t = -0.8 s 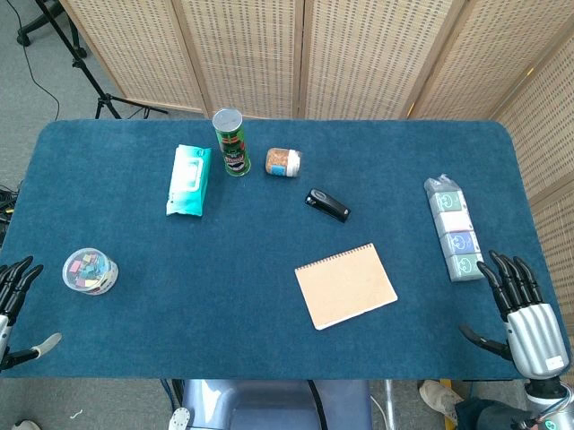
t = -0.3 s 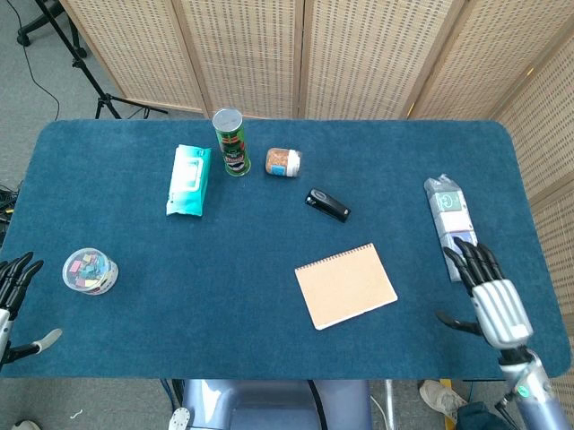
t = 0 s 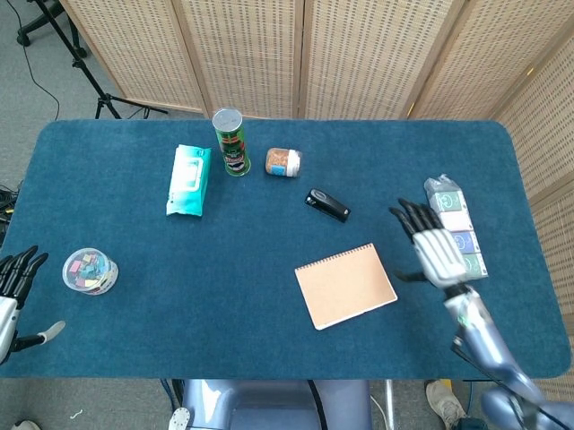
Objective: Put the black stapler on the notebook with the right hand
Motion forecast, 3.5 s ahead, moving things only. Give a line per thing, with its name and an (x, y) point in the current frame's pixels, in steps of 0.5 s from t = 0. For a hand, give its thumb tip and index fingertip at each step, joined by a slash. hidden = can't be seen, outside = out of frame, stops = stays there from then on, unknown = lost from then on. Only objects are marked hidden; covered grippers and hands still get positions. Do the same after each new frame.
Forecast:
black stapler: (327, 205) (327, 205) (327, 205) (325, 205) (330, 217) (355, 271) (337, 284) (326, 287)
left robot hand: (64, 322)/(48, 254) (55, 304)/(31, 236) (51, 296)/(26, 228) (55, 298)/(32, 230) (59, 300)/(39, 233) (66, 306)/(50, 238) stops
right robot hand: (395, 273)/(390, 209) (330, 228)/(329, 169) (326, 221)/(326, 185) (327, 218)/(326, 190) (335, 228)/(333, 206) (361, 279)/(356, 261) (344, 291)/(337, 274) (334, 302)/(318, 269)

